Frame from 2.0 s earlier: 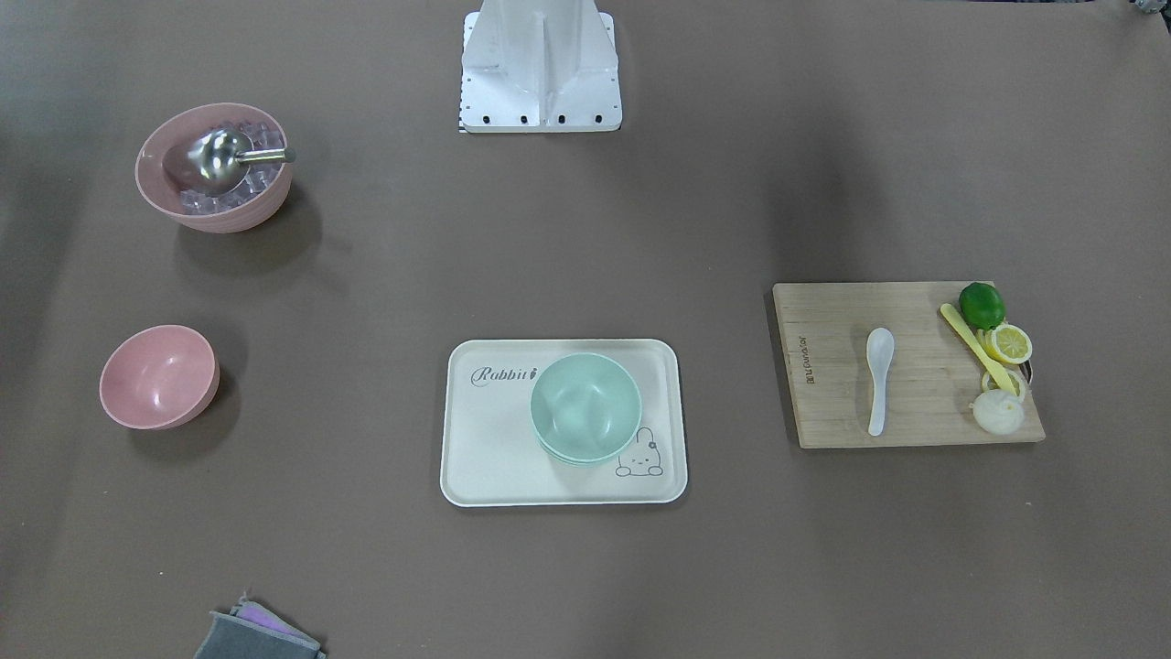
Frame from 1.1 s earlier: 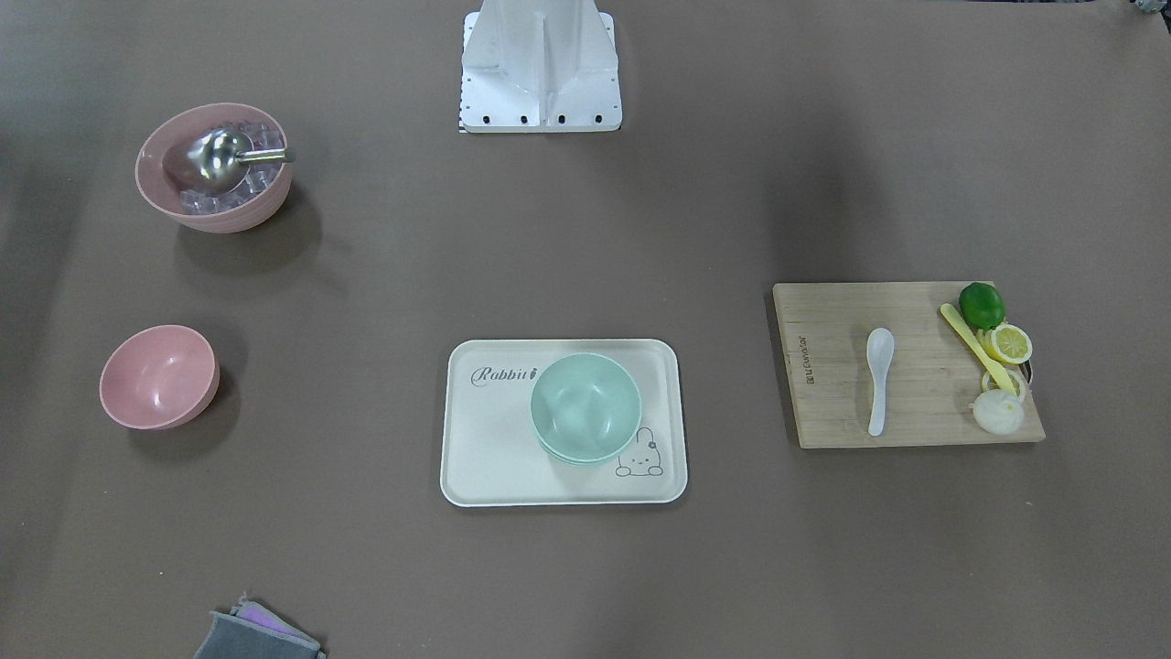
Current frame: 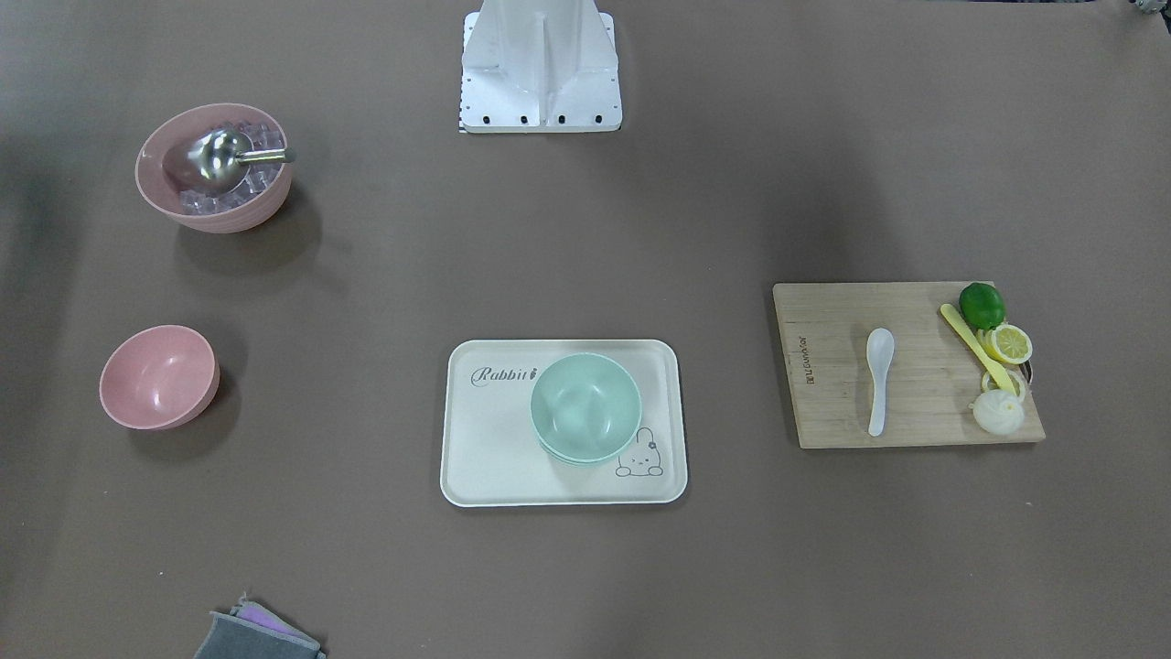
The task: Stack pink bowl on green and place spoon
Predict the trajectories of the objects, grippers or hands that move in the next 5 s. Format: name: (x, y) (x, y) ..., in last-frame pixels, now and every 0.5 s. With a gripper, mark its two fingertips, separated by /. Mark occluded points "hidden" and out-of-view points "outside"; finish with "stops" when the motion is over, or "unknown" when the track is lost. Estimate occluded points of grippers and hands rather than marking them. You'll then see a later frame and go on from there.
small pink bowl: (159, 377) (159, 377) (159, 377) (159, 376) (155, 367) (165, 366) (189, 372) (312, 379) (462, 386) (577, 392) (585, 394)
robot's right gripper: outside outside (64, 346)/outside (123, 369)/(53, 380) (122, 373)/(83, 378) (108, 376)/(104, 376) (132, 379)/(129, 379) (276, 394)/(273, 394) (430, 378)/(427, 377) (531, 382)/(528, 381) (542, 386)/(539, 385)

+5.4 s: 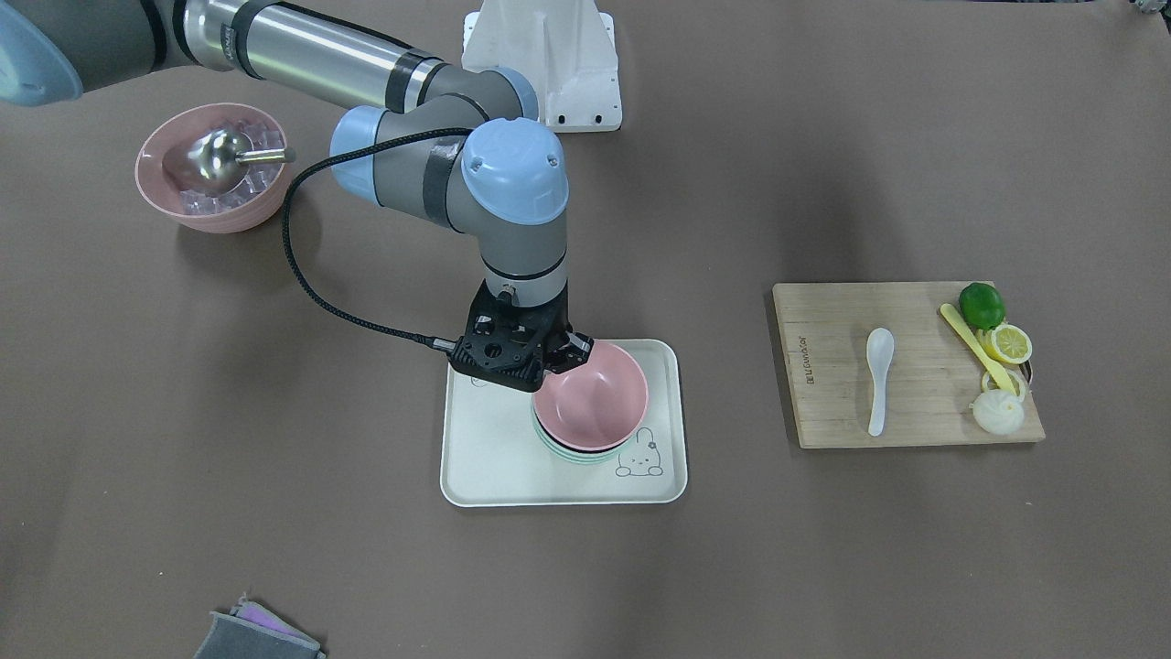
robot's left gripper: outside outside outside outside outside outside (1136, 339)/(1066, 326) (1000, 387)/(931, 379) (932, 404)/(867, 392) (901, 405)/(852, 395) (885, 403)/(864, 399)
robot's right gripper: (541, 385)/(538, 384) (538, 387)/(535, 386) (536, 390)/(533, 389) (536, 390)/(533, 389) (548, 397)/(521, 391) (538, 411)/(465, 399) (385, 427)/(303, 428) (194, 424)/(104, 436) (27, 379)/outside outside outside

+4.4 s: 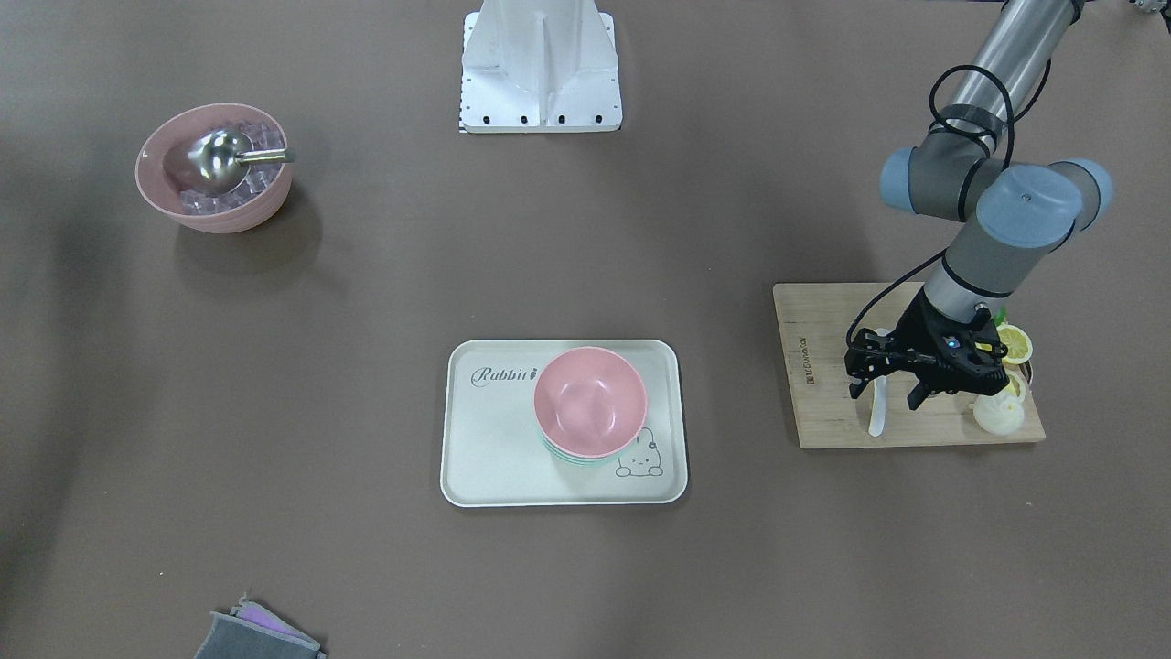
white soup spoon: (880, 377) (880, 377) (880, 377) (878, 376) (872, 374) (800, 378) (708, 383) (616, 388) (589, 401) (595, 418) (600, 432)
robot's left gripper: (910, 404)/(851, 393) (889, 404)/(861, 398) (886, 403)/(865, 399) (886, 403)/(867, 400) (877, 402)/(866, 400) (845, 405)/(834, 403) (731, 411)/(719, 411) (598, 404)/(586, 405) (585, 419)/(571, 420) (605, 440)/(591, 442) (609, 444)/(596, 446)

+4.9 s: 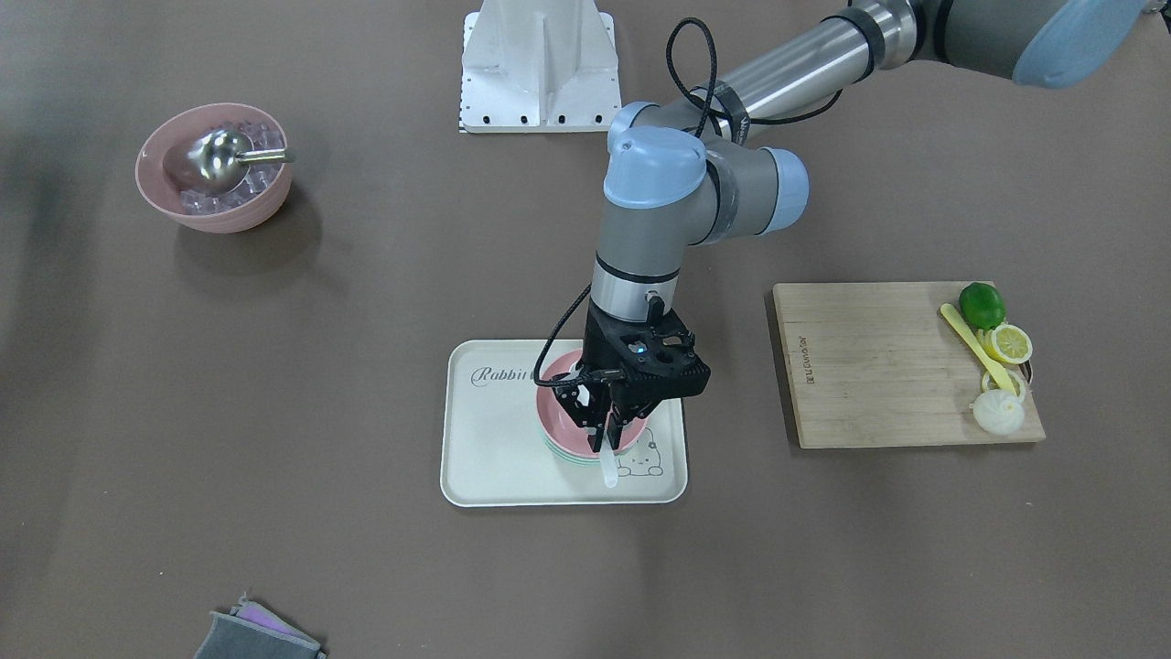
robot's left gripper: (610, 445)/(597, 446) (609, 437)/(587, 440) (637, 427)/(566, 431) (785, 428)/(706, 419) (1052, 397)/(970, 374) outside/(1119, 325) outside/(1169, 288) outside outside stops

